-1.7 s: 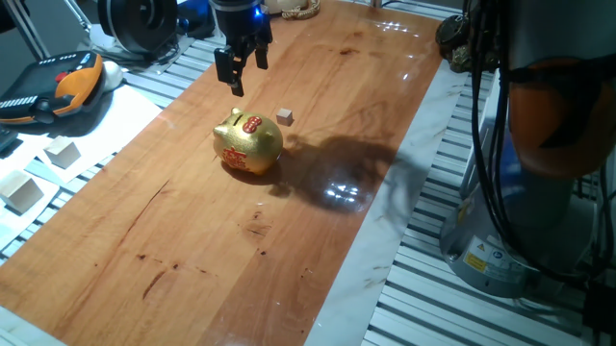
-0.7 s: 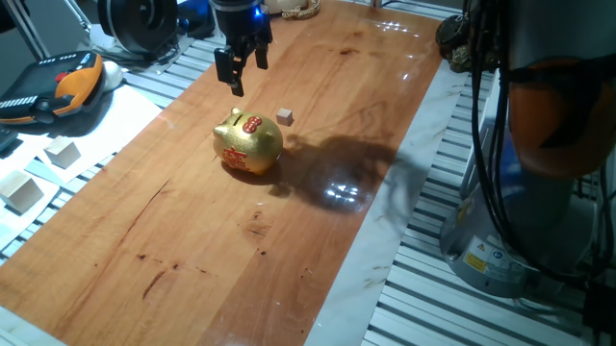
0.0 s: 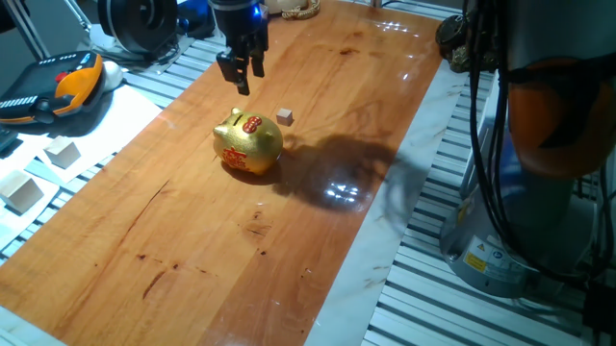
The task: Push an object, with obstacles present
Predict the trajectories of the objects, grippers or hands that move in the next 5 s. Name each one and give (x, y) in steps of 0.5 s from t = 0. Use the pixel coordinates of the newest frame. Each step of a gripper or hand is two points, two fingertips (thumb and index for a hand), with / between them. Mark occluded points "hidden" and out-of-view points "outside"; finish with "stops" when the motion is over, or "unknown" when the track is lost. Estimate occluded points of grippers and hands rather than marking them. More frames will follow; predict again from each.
human hand: outside outside outside outside outside (62, 2)/(65, 0) (66, 4)/(71, 1) (69, 6)/(74, 3) (71, 9)/(75, 5) stops
gripper: (243, 92)/(260, 72) (249, 89)/(256, 80) (257, 83)/(257, 83) (266, 83)/(266, 83) (276, 86)/(276, 86) (284, 94)/(284, 94) (289, 101)/(289, 101) (293, 106)/(293, 106) (294, 109)/(294, 109) (292, 114)/(292, 114) (293, 114)/(293, 114)

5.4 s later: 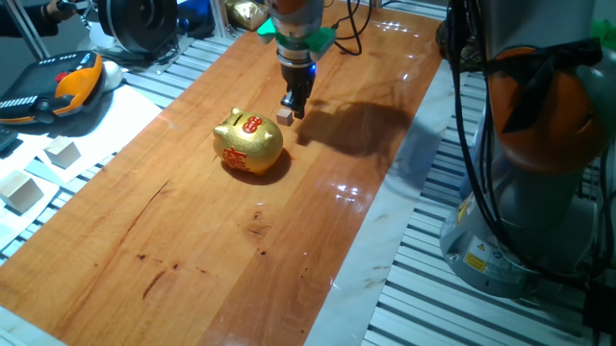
human hand: (74, 12)/(77, 7) (74, 12)/(77, 7) (74, 12)/(77, 7) (74, 12)/(77, 7) (74, 12)/(77, 7) (60, 5)/(64, 1) (55, 3)/(59, 0) stops

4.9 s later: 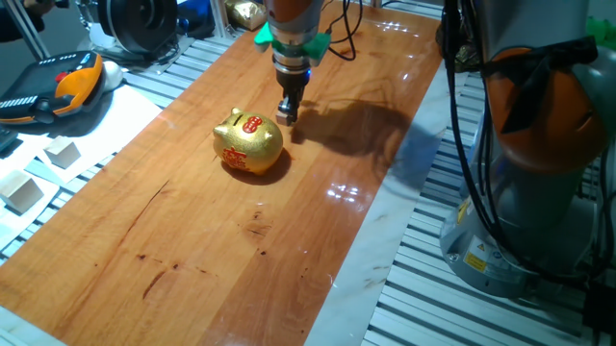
small wooden cube: (284, 117) (283, 117) (281, 117) (281, 117) (281, 117) (281, 117) (280, 117) (274, 115) (268, 113) stops
gripper: (291, 120)/(291, 120) (289, 119)/(289, 119) (287, 118)/(287, 118) (287, 118)/(287, 118) (286, 118)/(286, 118) (288, 118)/(288, 118) (287, 118)/(287, 118) (281, 118)/(281, 118) (274, 113)/(274, 113) (267, 108)/(267, 108) (274, 109)/(274, 109)

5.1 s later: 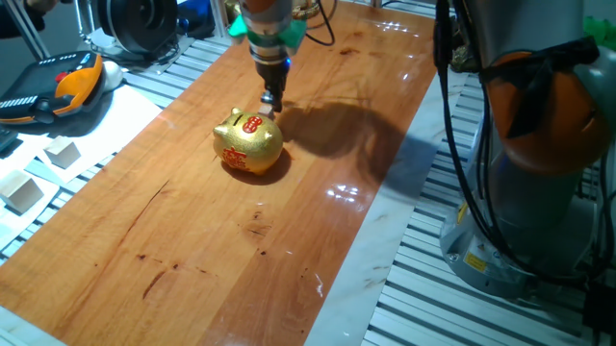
small wooden cube: (267, 112) (266, 112) (256, 111) (249, 109) (246, 108) (242, 108) (240, 107) (238, 107) stops
human hand: (52, 2)/(56, 0) (54, 7)/(58, 2) (49, 7)/(53, 2) (46, 6)/(50, 2) (44, 5)/(48, 1) (42, 5)/(46, 1) stops
gripper: (276, 110)/(276, 110) (272, 115)/(272, 115) (263, 112)/(263, 112) (256, 111)/(256, 111) (253, 109)/(253, 109) (249, 109)/(249, 109) (244, 106)/(244, 106) stops

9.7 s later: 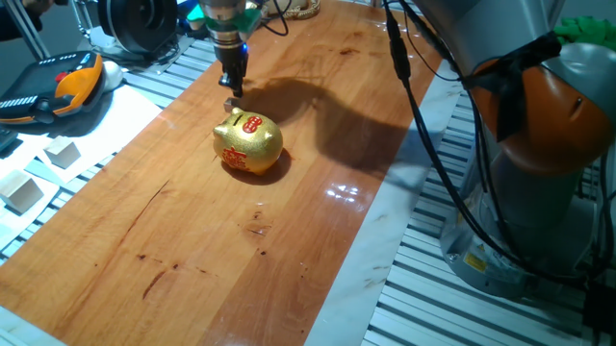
small wooden cube: (232, 106) (231, 107) (231, 108) (228, 110) (225, 113) (223, 117) (219, 120) (216, 124) (212, 128) (209, 132) (205, 136)
human hand: (38, 3)/(42, 0) (38, 4)/(42, 1) (38, 6)/(42, 2) (39, 7)/(43, 2) (40, 8)/(44, 3) (42, 10)/(46, 5) (41, 12)/(45, 7) (40, 13)/(44, 8) (39, 14)/(42, 9) stops
gripper: (236, 95)/(236, 95) (236, 98)/(236, 98) (234, 103)/(234, 103) (233, 105)/(233, 105) (230, 109)/(230, 109) (228, 112)/(228, 112) (225, 116)/(225, 116) (221, 117)/(221, 117) (218, 120)/(218, 120) (214, 122)/(214, 122) (212, 127)/(212, 127)

